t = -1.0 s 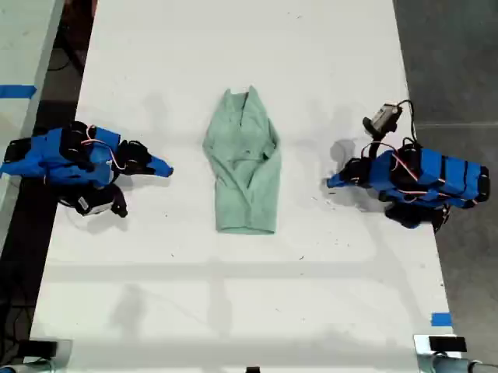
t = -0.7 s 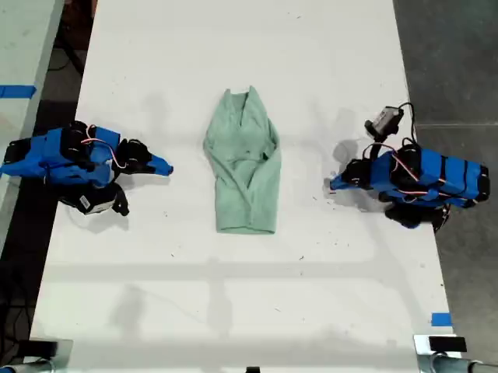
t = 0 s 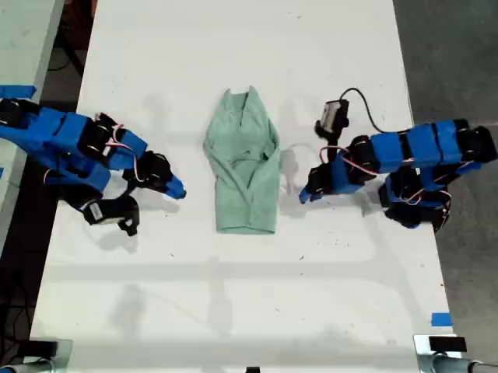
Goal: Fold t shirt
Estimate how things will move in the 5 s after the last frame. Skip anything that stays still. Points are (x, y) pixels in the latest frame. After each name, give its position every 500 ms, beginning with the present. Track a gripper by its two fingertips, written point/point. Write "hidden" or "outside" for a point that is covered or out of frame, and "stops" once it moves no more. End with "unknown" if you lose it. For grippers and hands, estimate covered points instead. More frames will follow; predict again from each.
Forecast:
light green t-shirt: (244, 165) (243, 165) (243, 164) (242, 164) (235, 176) (234, 155) stops
robot's left gripper: (190, 195)/(190, 195) (227, 226)/(214, 222) (232, 222)/(231, 221) (232, 222)/(231, 222) (230, 237)/(229, 236) (228, 151)/(227, 151) (204, 80)/(201, 82) (157, 134)/(157, 135) (159, 199)/(159, 199) (167, 200)/(164, 199) (167, 198)/(165, 198)
robot's right gripper: (306, 196)/(311, 196) (273, 215)/(286, 213) (276, 217)/(289, 215) (265, 221)/(269, 221) (255, 228)/(257, 228) (245, 150)/(247, 150) (284, 84)/(296, 90) (328, 142)/(329, 142) (339, 194)/(340, 194) (336, 202)/(338, 202) (336, 202)/(338, 202)

